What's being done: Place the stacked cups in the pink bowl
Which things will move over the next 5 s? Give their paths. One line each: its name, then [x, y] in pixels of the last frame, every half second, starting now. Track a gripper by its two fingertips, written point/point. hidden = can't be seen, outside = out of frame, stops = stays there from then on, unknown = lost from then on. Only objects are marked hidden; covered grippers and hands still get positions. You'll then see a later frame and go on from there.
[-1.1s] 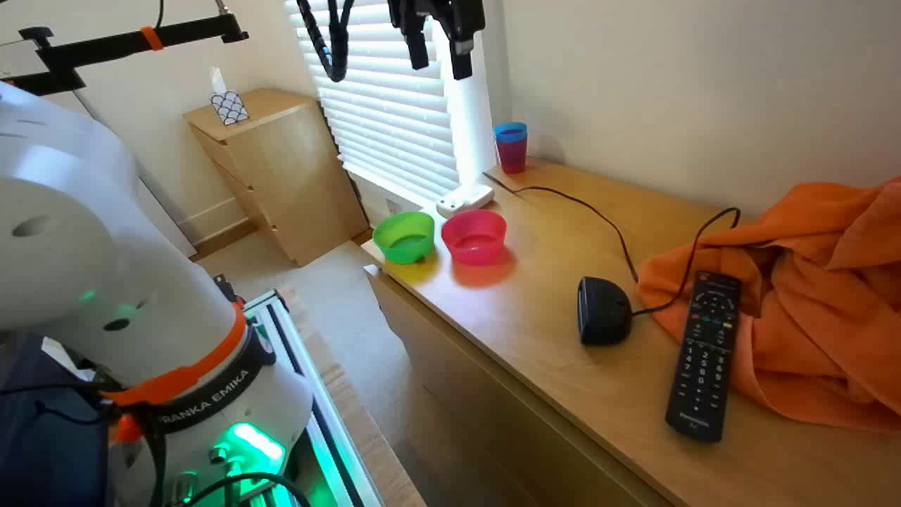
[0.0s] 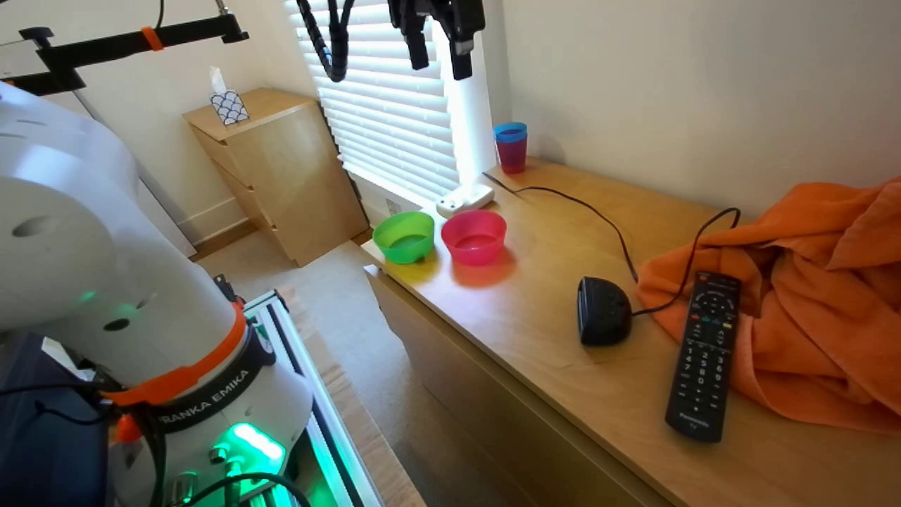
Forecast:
gripper: [464, 79]/[424, 70] [464, 79]/[424, 70] [464, 79]/[424, 70] [464, 79]/[424, 70] [464, 79]/[424, 70] [471, 74]/[431, 65] [492, 82]/[456, 71] [499, 86]/[464, 76] [499, 86]/[465, 75] [502, 110]/[470, 97] [526, 132]/[495, 120]

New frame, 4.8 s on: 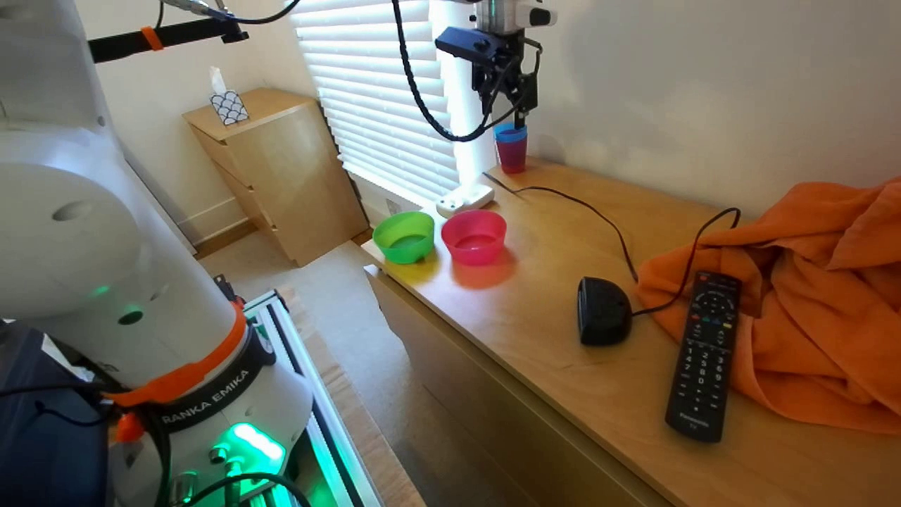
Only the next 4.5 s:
stacked blue and pink cups: [511, 148] [511, 148] [510, 149] [504, 151] [478, 155] [451, 162] [451, 175] [476, 192] [475, 206] [469, 217]
gripper: [519, 127]/[489, 115] [530, 133]/[500, 122] [529, 145]/[509, 137] [518, 151]/[515, 150] [503, 142]/[501, 141] [456, 160]/[455, 159] [449, 169]/[449, 168] [479, 197]/[479, 196] [473, 212]/[473, 210] [466, 227]/[468, 220]

